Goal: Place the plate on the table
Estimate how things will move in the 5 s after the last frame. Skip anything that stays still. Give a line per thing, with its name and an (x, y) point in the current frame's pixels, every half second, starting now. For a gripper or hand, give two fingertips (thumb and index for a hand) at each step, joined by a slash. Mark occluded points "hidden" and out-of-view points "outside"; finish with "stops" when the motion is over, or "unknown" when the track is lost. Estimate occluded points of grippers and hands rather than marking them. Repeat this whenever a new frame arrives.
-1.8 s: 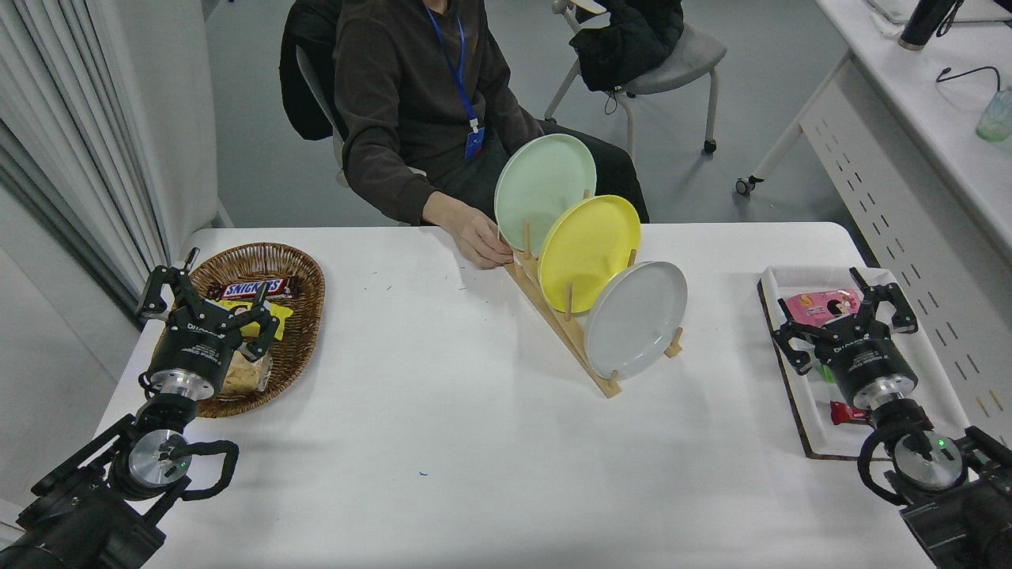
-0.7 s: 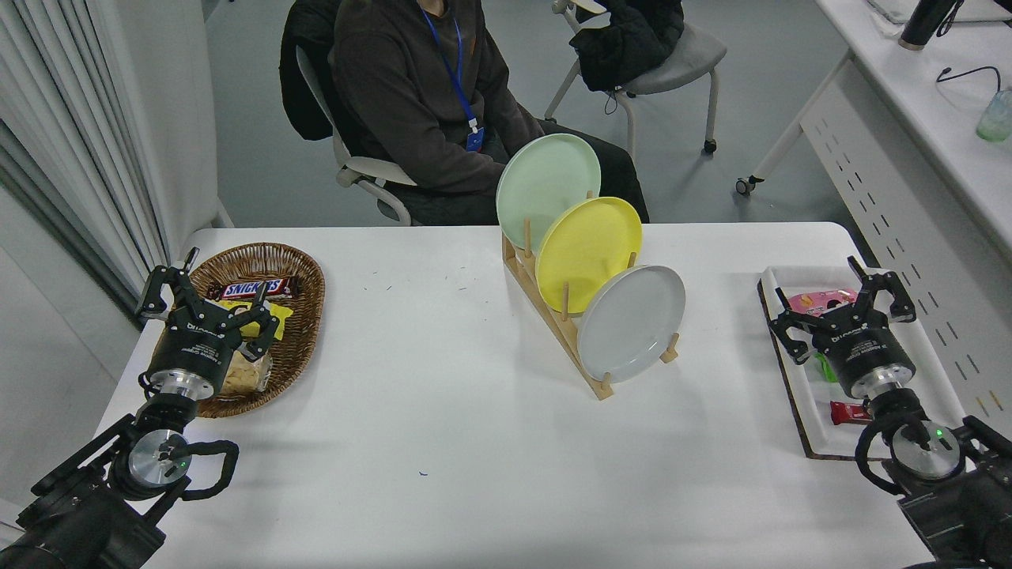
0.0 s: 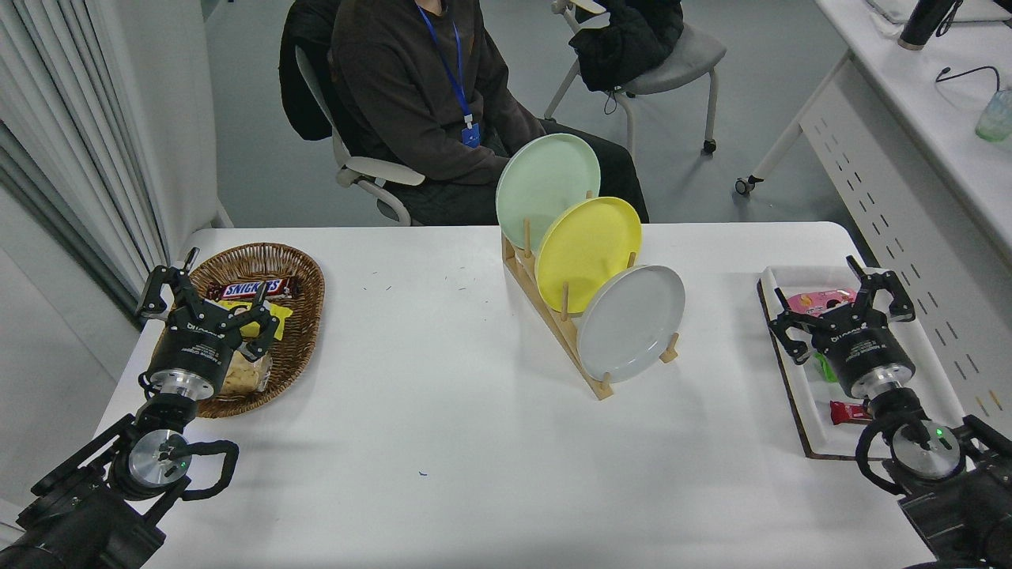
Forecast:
robot's right gripper: (853, 262)/(787, 290) (855, 262)/(788, 289) (865, 264)/(799, 293) (866, 256)/(805, 295) (875, 247)/(825, 299) (916, 223)/(880, 285) (849, 211)/(841, 275) (802, 202)/(797, 268) (787, 223)/(787, 289) (755, 224)/(756, 292) (715, 211)/(717, 278)

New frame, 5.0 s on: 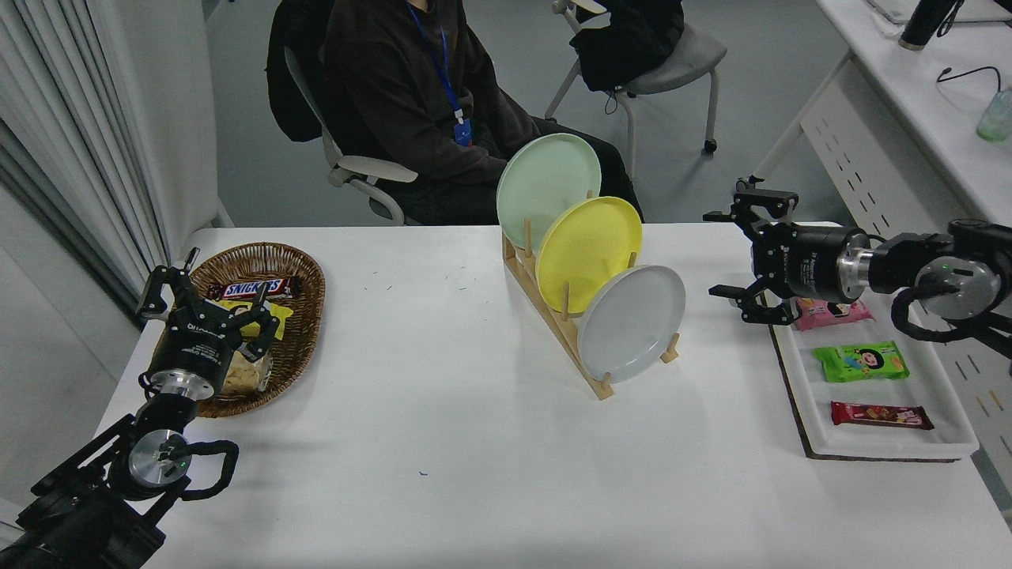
robot's right gripper: (714, 211)/(716, 278) (680, 208)/(684, 274) (657, 228)/(659, 294) (647, 227)/(646, 292) (643, 221)/(648, 286) (641, 212)/(647, 275) (642, 221)/(646, 284) (643, 220)/(641, 284) (641, 221)/(637, 279) (645, 238)/(645, 295) (642, 247)/(643, 290)

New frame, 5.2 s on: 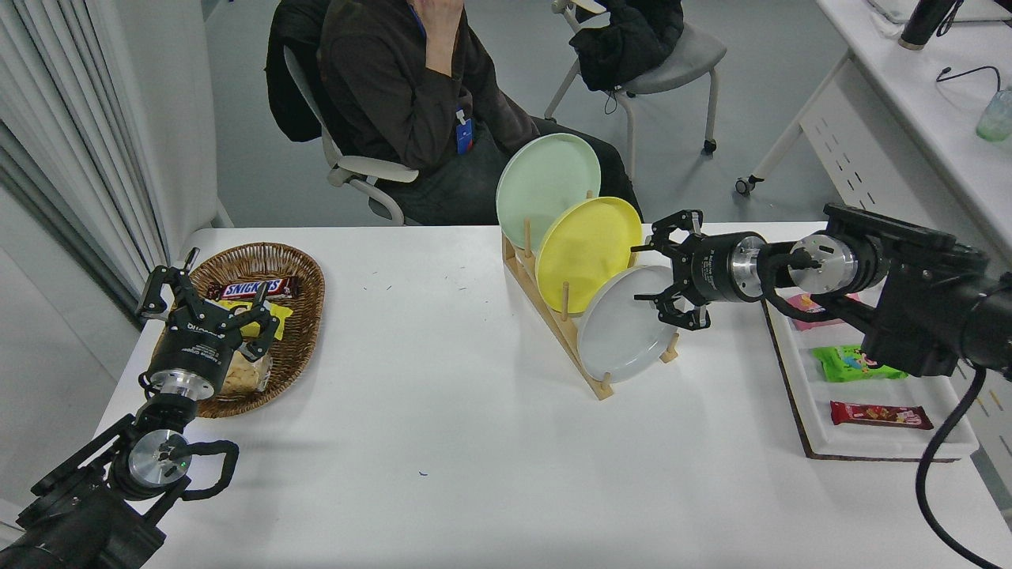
robot's right gripper: (640, 245)/(641, 289) (638, 248)/(639, 283) (638, 249)/(638, 280) (639, 248)/(639, 275) (639, 250)/(640, 272) (639, 251)/(639, 270) (641, 255)/(641, 270) (641, 256)/(641, 267) stops

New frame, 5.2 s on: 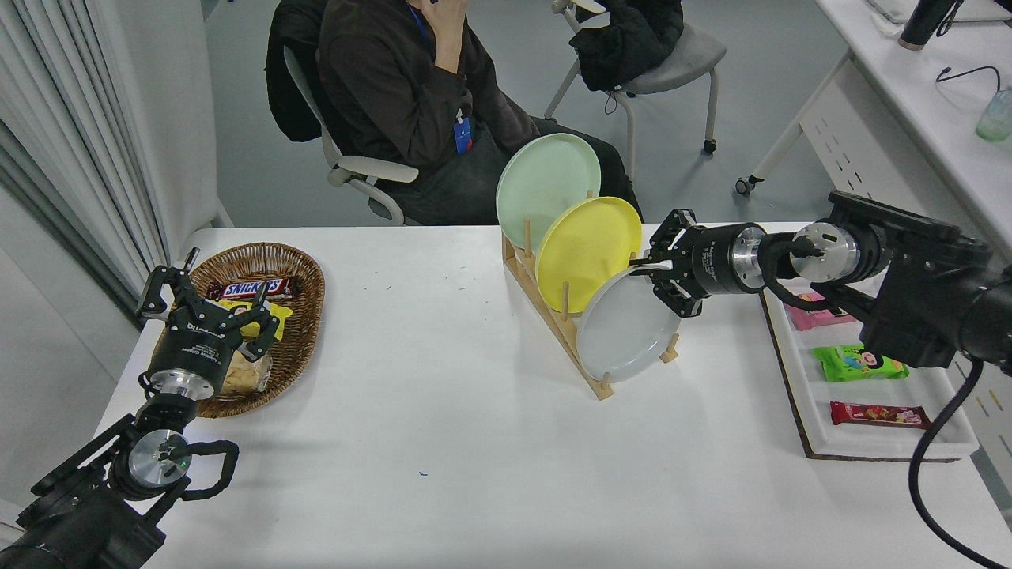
grey plate: (629, 324) (623, 329) (638, 313) (633, 270) (624, 218) (622, 189) (597, 198) (575, 218) (537, 253) (505, 299) (480, 333)
robot's right gripper: (637, 261)/(638, 264) (636, 265)/(636, 267) (647, 243)/(647, 243) (641, 195)/(641, 195) (637, 137)/(637, 137) (636, 100)/(636, 100) (621, 106)/(621, 106) (601, 135)/(601, 135) (563, 172)/(563, 172) (531, 223)/(531, 223) (509, 264)/(509, 264)

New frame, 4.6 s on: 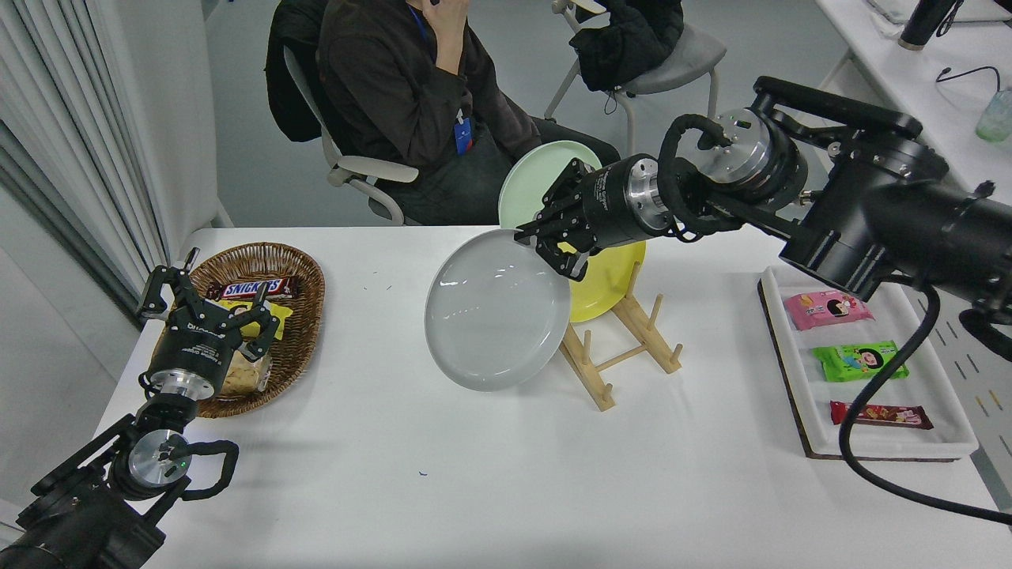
grey plate: (498, 310) (475, 339) (462, 368) (483, 379) (504, 395) (493, 394) (483, 411) (477, 436) (476, 447) stops
person's hand: outside outside (553, 134)/(568, 141) outside outside outside outside (541, 138)/(553, 144) (544, 98)/(553, 111) outside outside
robot's right gripper: (523, 235)/(523, 235) (510, 273)/(510, 273) (506, 306)/(506, 306) (524, 331)/(524, 331) (559, 357)/(559, 357) (541, 361)/(541, 361) (544, 372)/(544, 372) (537, 404)/(537, 404) (535, 410)/(535, 410) stops

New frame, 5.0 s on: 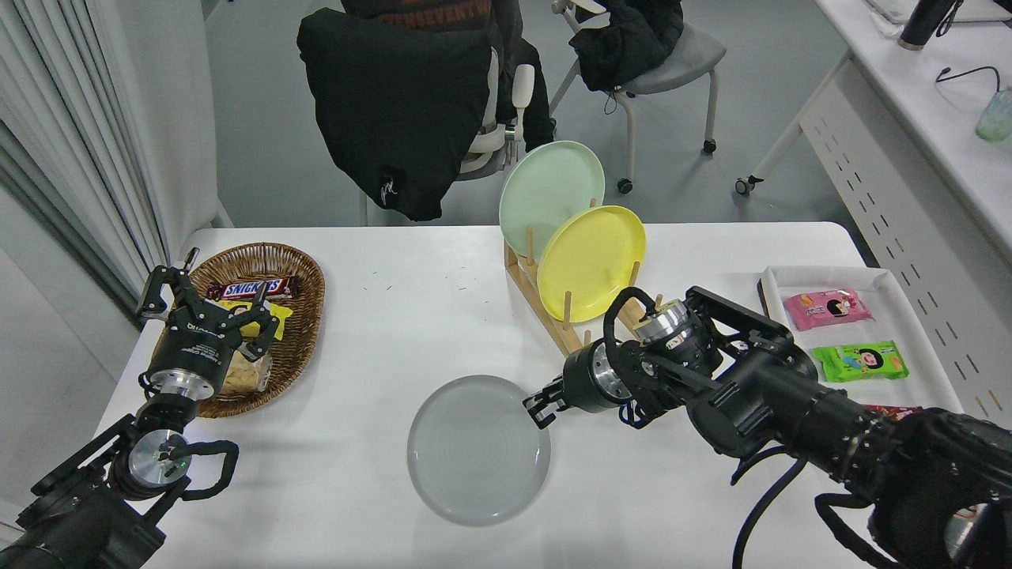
robot's right gripper: (537, 412)/(537, 412) (547, 404)/(529, 419) (562, 388)/(520, 424) (570, 373)/(534, 420) (532, 318)/(504, 373) (473, 265)/(461, 333) (489, 146)/(481, 224) outside/(617, 81) (803, 34)/(750, 108) (852, 155)/(788, 209) (912, 270)/(838, 298)

